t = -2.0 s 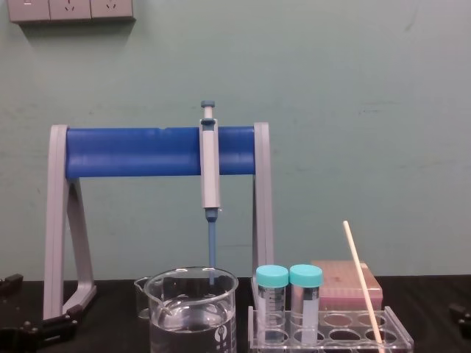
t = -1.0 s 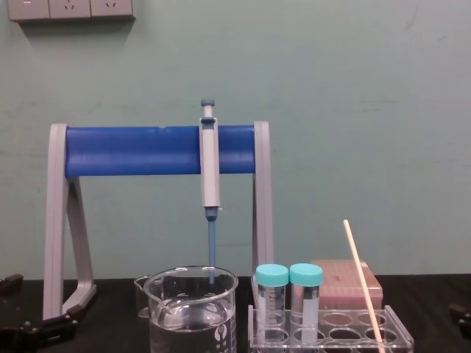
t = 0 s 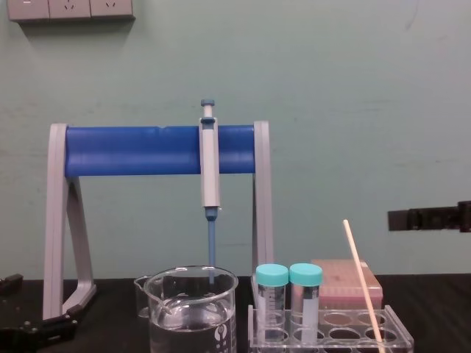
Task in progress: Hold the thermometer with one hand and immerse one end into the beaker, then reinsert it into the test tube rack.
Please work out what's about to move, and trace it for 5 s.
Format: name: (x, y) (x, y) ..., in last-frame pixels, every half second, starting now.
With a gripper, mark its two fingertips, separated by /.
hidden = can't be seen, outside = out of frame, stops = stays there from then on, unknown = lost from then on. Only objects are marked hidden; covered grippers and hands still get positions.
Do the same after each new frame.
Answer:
thin wooden stick (thermometer): (372, 316) (372, 316) (372, 316) (372, 316) (372, 316) (372, 316) (372, 315) (375, 313) (377, 310) (380, 304) (384, 306)
right gripper: (411, 219)/(390, 221) (362, 244)/(365, 243) (345, 250)/(359, 247) (335, 255)/(353, 250) (336, 256)/(350, 252) (340, 257)/(349, 254) (345, 257)/(349, 255) (349, 256)/(352, 254) (354, 253)/(356, 252) (362, 247)/(365, 246) (367, 250)/(370, 249)

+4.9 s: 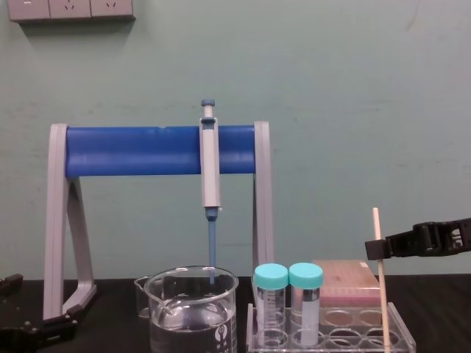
thin wooden stick (thermometer): (384, 307) (383, 306) (382, 305) (381, 299) (380, 293) (380, 274) (384, 231) (364, 171) (290, 135) (221, 153) (198, 197)
right gripper: (367, 251)/(370, 249) (367, 248)/(370, 247) (367, 245)/(370, 244) (366, 240)/(369, 239) (365, 233)/(368, 233) (367, 214)/(370, 214) (374, 173)/(377, 174) (358, 115)/(361, 116) (285, 80)/(289, 81) (214, 97)/(218, 99) (189, 141)/(192, 141)

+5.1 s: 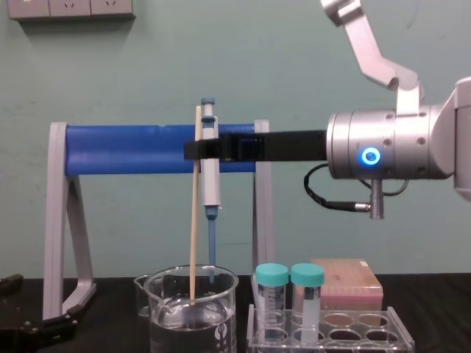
thin wooden stick (thermometer): (195, 207) (195, 222) (195, 237) (195, 243) stops
right gripper: (185, 151)/(189, 151) (184, 165)/(188, 165) (182, 180)/(186, 180) (182, 186)/(185, 186) stops

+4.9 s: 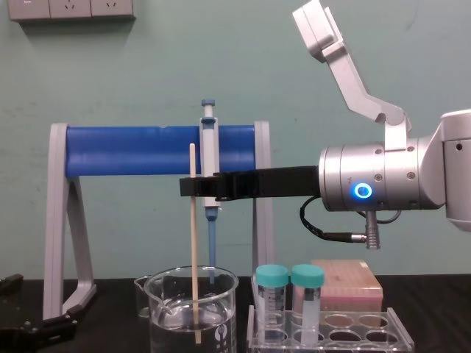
thin wooden stick (thermometer): (195, 243) (195, 243) (195, 243) (195, 243) (195, 243) (202, 195) (254, 142) (334, 156) (380, 194) (382, 217) (378, 238)
right gripper: (182, 187)/(185, 187) (182, 187)/(185, 187) (182, 187)/(185, 187) (182, 187)/(185, 187) (182, 186)/(185, 186) (194, 141)/(197, 141) (248, 85)/(251, 87) (323, 97)/(327, 98) (368, 134)/(371, 135) (370, 158)/(373, 158) (365, 180)/(368, 180)

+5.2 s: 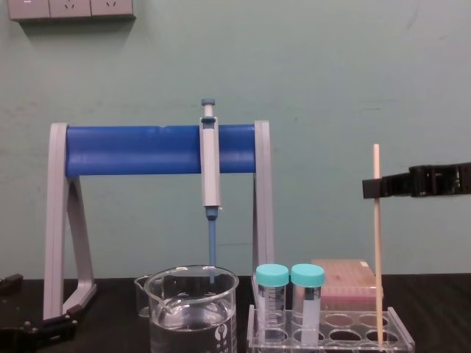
thin wooden stick (thermometer): (378, 246) (375, 270) (366, 282) (364, 288) (365, 293) (365, 296) (366, 296) (369, 306) (366, 317) stops
right gripper: (364, 189)/(367, 189) (360, 212)/(364, 211) (350, 224)/(354, 223) (347, 229)/(351, 229) (347, 235)/(351, 234) (348, 238)/(352, 237) (344, 238)/(353, 236) (333, 239)/(353, 236) (329, 240)/(353, 236) (348, 199)/(374, 200) (369, 178)/(392, 180)

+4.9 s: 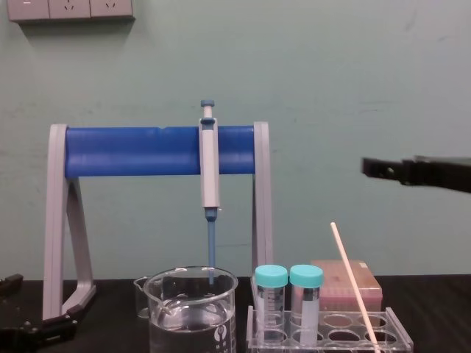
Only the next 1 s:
right gripper: (364, 166)/(390, 171) (393, 223)/(399, 220) (399, 232)/(401, 227)

